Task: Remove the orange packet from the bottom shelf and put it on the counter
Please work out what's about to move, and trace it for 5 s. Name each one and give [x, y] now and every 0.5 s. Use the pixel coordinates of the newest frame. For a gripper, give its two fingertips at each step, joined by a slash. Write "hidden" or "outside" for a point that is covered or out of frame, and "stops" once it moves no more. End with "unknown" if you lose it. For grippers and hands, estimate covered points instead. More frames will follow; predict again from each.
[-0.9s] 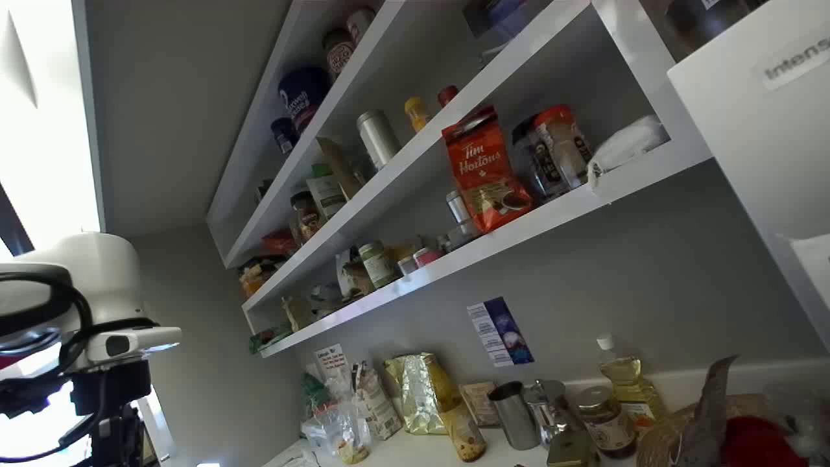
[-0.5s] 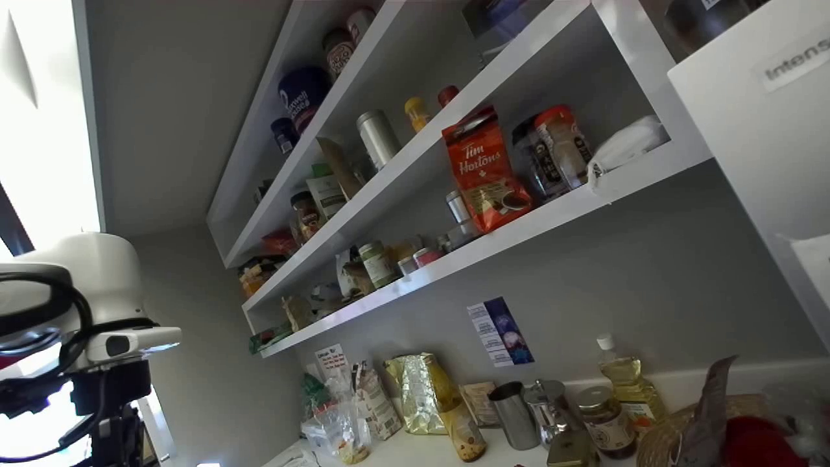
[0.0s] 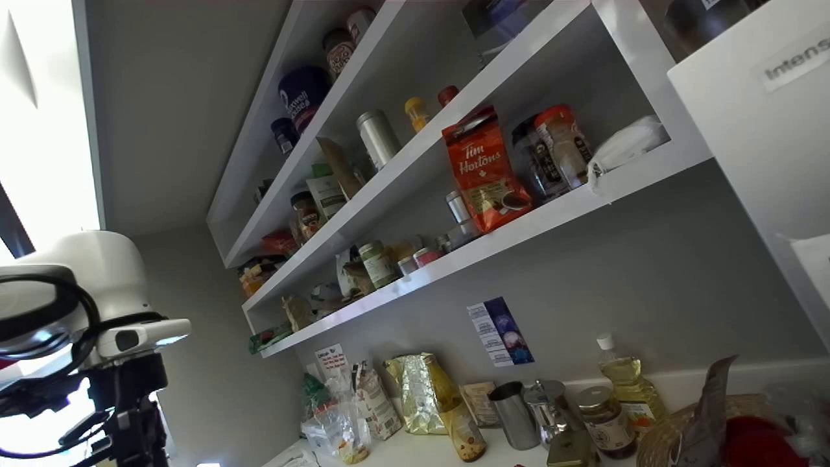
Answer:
orange Tim Hortons coffee packet: [486, 173] [486, 173] [486, 173] [486, 173] [486, 173] [486, 173] [486, 173] [488, 172] [490, 172] [490, 172] [456, 188]
gripper: outside [269, 446]/[276, 431] [358, 373]/[357, 367] [409, 289]/[404, 292] [407, 218]/[406, 228] [444, 195]/[442, 206] [464, 194]/[458, 202] [470, 187]/[464, 195] [480, 192]/[478, 196] [481, 195]/[481, 195] [446, 207]/[446, 208]

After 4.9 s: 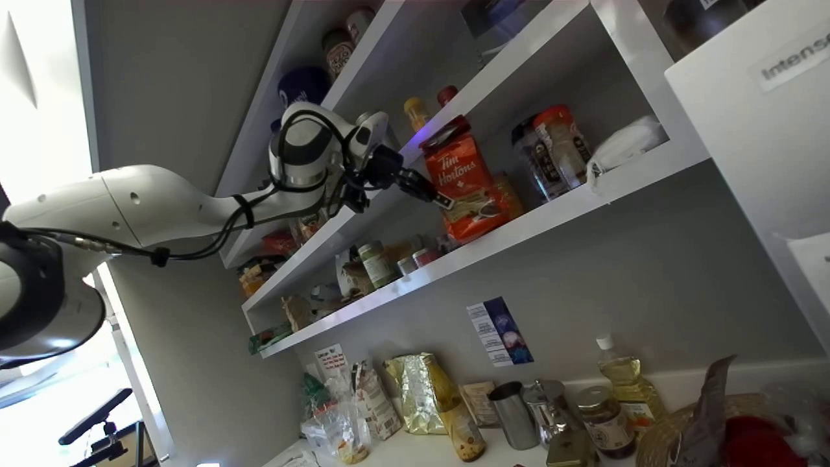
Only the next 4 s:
orange Tim Hortons coffee packet: [464, 183] [401, 218] [344, 313] [302, 390] [268, 451] [303, 461] [328, 451] [337, 447] [341, 451]
gripper: [454, 205]/[454, 205] [387, 235]/[387, 235] [329, 325]/[329, 325] [275, 406]/[275, 407] outside outside [319, 466]/[319, 466] [330, 466]/[330, 466] outside

